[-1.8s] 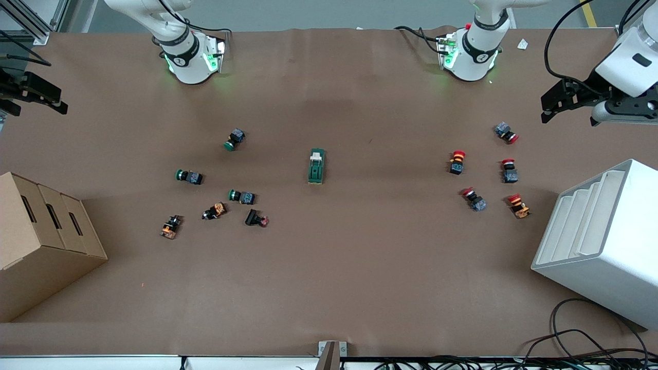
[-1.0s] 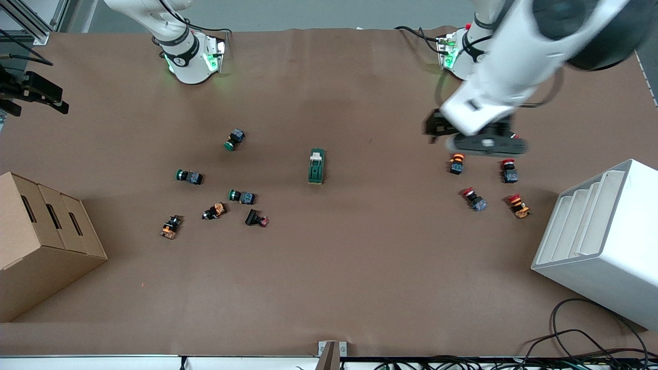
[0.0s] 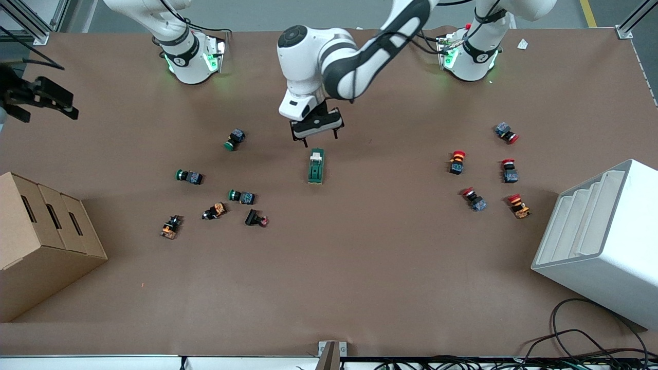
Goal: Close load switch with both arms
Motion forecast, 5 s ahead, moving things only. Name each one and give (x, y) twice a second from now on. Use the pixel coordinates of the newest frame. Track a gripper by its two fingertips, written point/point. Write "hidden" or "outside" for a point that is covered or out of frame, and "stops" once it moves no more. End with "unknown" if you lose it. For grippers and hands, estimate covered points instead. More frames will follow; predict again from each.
robot's left gripper: (306, 145)/(333, 137) (303, 147)/(328, 141) (308, 152)/(332, 150) stops
robot's right gripper: (32, 120)/(77, 117) (68, 173)/(107, 171) (139, 170)/(169, 180) (240, 161)/(263, 180) (288, 164)/(303, 187) (300, 155)/(315, 175) (306, 153)/(324, 169) (314, 150)/(331, 166) (318, 151)/(336, 167) (318, 154)/(336, 170) (318, 166)/(336, 182)

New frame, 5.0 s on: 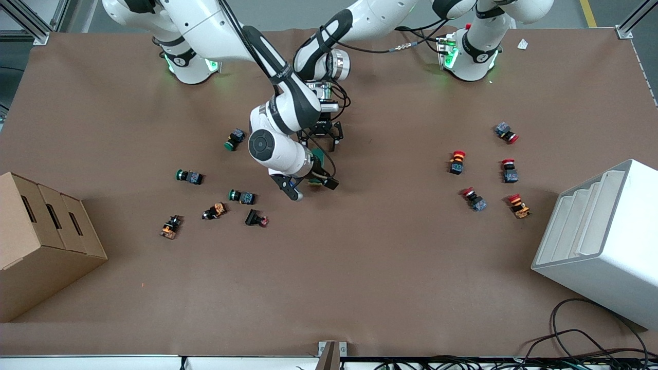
robot's left gripper: (309, 153)/(333, 152) (309, 153)/(333, 153) (309, 153)/(333, 153) (309, 153)/(333, 153) (309, 156)/(334, 155) (298, 150)/(325, 144) (314, 153)/(344, 142) (391, 171)/(428, 154) (461, 170)/(504, 157) (504, 156)/(548, 145) (556, 137)/(603, 135)
robot's right gripper: (319, 166)/(336, 183) (317, 173)/(335, 189) (318, 177)/(335, 194) (302, 184)/(320, 202) (197, 202)/(224, 210) (112, 206)/(146, 207) (77, 197)/(114, 198) (70, 197)/(107, 199) (70, 196)/(108, 197) (57, 186)/(96, 187) (54, 153)/(93, 153)

